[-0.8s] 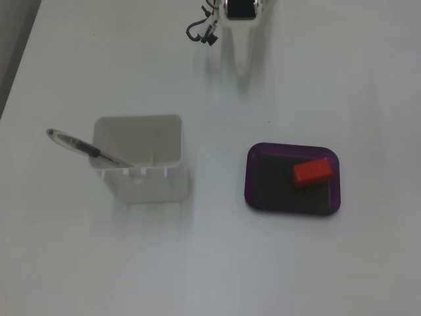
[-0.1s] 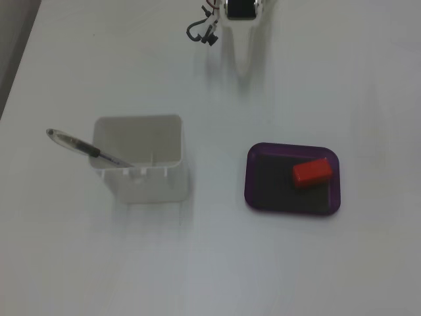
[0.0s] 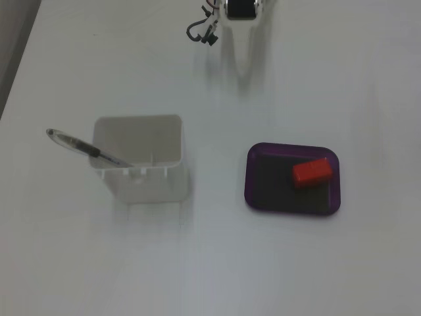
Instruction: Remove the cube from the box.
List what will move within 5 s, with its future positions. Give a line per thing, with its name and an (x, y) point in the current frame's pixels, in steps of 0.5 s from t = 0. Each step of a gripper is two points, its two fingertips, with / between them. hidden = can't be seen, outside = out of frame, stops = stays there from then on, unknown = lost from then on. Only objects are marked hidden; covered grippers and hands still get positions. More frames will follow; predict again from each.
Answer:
red cube: (312, 173) (312, 173) (312, 173) (312, 173) (312, 173) (313, 172) (322, 151) (330, 130) (280, 88) (258, 98) (257, 107)
gripper: (242, 73)/(241, 73) (243, 59)/(243, 59) (242, 60)/(243, 61) (291, 96)/(300, 108) (302, 150)/(311, 165) (300, 166)/(309, 182) (303, 171)/(306, 175) (316, 136)/(319, 140) (256, 93)/(256, 97) (249, 98)/(249, 102) (248, 104)/(249, 109)

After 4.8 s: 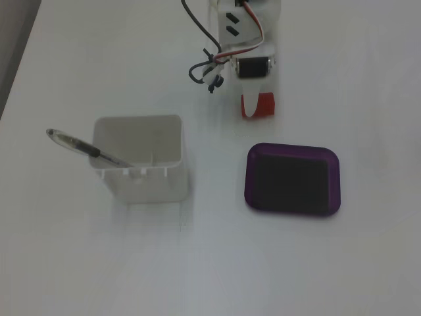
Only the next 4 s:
gripper: (249, 103)/(249, 107) (248, 101)/(250, 115) (251, 65)/(254, 72) (229, 67)/(229, 70) (230, 71)/(229, 77) (231, 67)/(229, 73) (232, 64)/(232, 65) stops

